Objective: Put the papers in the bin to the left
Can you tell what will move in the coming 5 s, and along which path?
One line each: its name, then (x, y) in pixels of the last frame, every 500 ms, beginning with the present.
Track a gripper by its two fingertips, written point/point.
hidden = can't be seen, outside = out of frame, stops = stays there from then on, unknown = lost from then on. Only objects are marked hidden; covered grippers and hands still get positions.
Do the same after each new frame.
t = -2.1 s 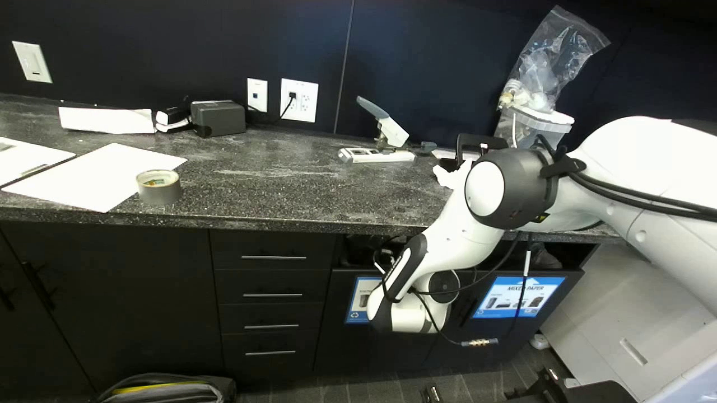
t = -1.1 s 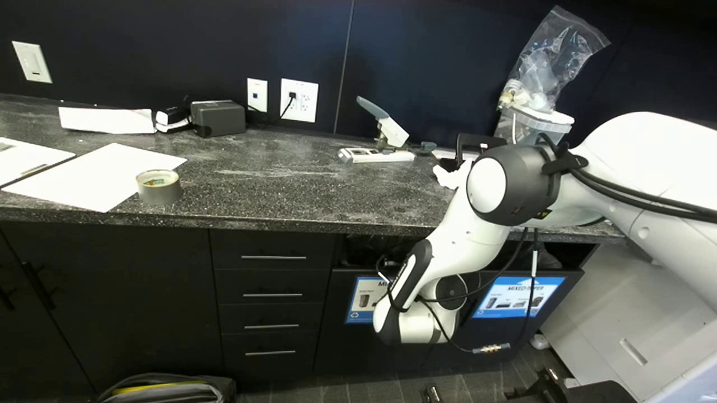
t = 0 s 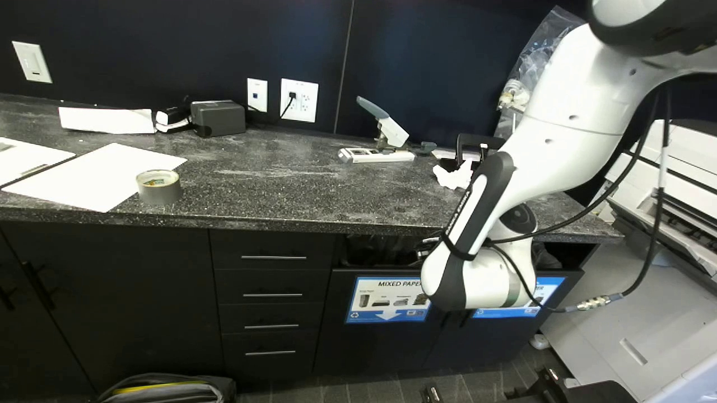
gripper: (439, 255)/(410, 262) (465, 215)/(436, 222) (477, 149)/(448, 154) (475, 145)/(448, 148) (473, 162)/(448, 164) (472, 173)/(448, 173) (472, 180)/(448, 180) (465, 184)/(449, 183) (458, 187)/(455, 187) (459, 192)/(456, 192) (460, 197)/(458, 197)

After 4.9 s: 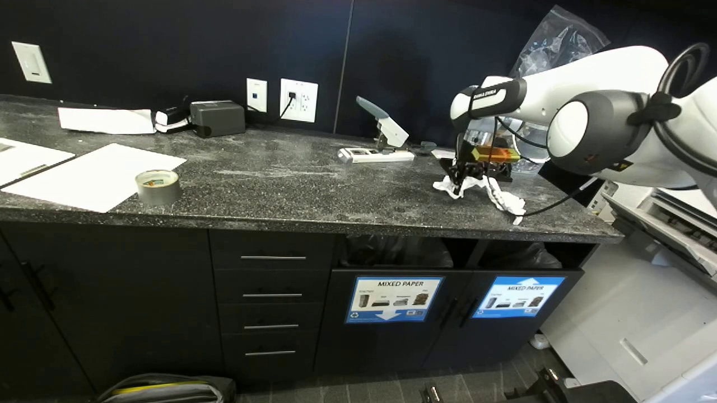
crumpled white paper: (458, 186) (463, 193) (477, 198) (503, 205) (553, 233) (561, 262) (534, 257) (522, 258) (514, 255) (505, 254) (499, 258)
gripper: (460, 194)/(458, 194) (464, 204)/(462, 204) (477, 211)/(474, 211) (504, 219)/(501, 219) (552, 248)/(549, 248) (561, 276)/(558, 276) (530, 266)/(528, 266) (526, 264)/(524, 263) (518, 257)/(516, 256) (512, 258)/(510, 257) (507, 259)/(502, 257)

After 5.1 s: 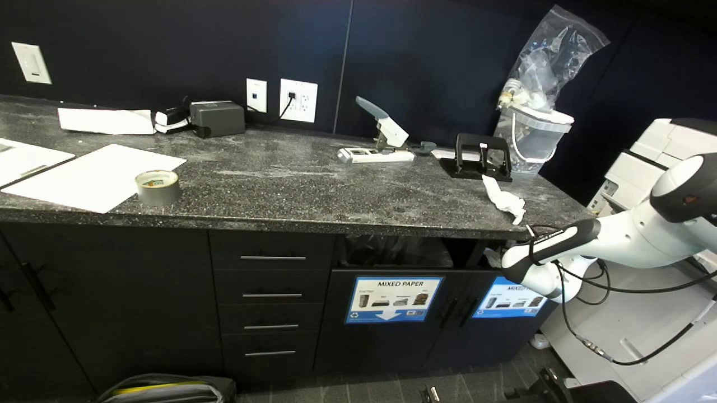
gripper: (509, 259)/(501, 257) (517, 259)/(496, 256) (518, 259)/(494, 260) (524, 248)/(499, 253) (531, 232)/(506, 241) (545, 172)/(518, 184) (543, 166)/(516, 175) (534, 178)/(509, 183) (530, 191)/(509, 193) (528, 193)/(508, 195) (523, 200)/(504, 202)

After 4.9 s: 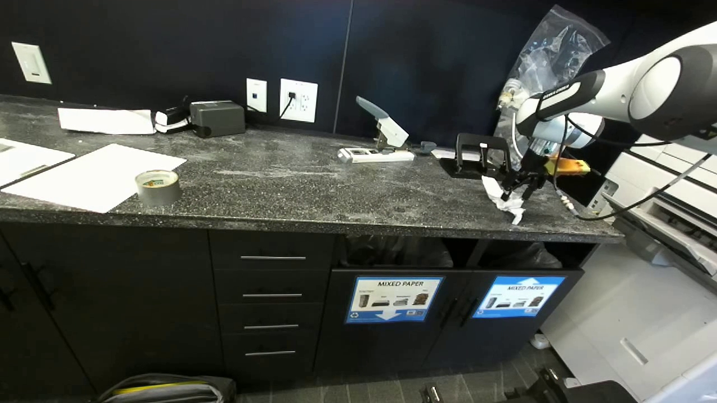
long crumpled white paper: (504, 199) (501, 199) (501, 196) (505, 191) (516, 193) (530, 204) (545, 242) (531, 266) (516, 269) (512, 259) (510, 252)
gripper: (525, 198)/(506, 200) (518, 205)/(500, 206) (511, 208)/(501, 209) (507, 205)/(506, 205) (519, 207)/(518, 208) (534, 219)/(532, 219) (547, 258)/(545, 259) (534, 282)/(532, 282) (516, 281)/(514, 281) (514, 264)/(512, 265) (509, 261)/(507, 261)

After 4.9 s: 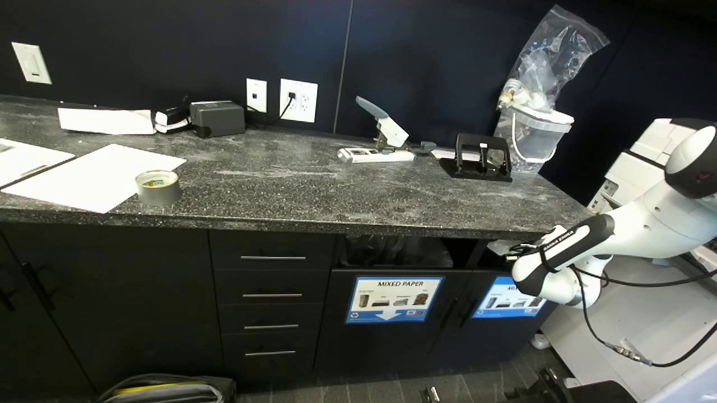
gripper: (510, 261)/(508, 261) (504, 255)/(502, 255) (503, 254)/(501, 254) (500, 255)/(498, 255) (501, 257)/(492, 254) (507, 259)/(485, 254) (508, 254)/(484, 253) (512, 248)/(488, 250) (525, 251)/(500, 256) (537, 257)/(512, 265) (544, 271)/(516, 275)

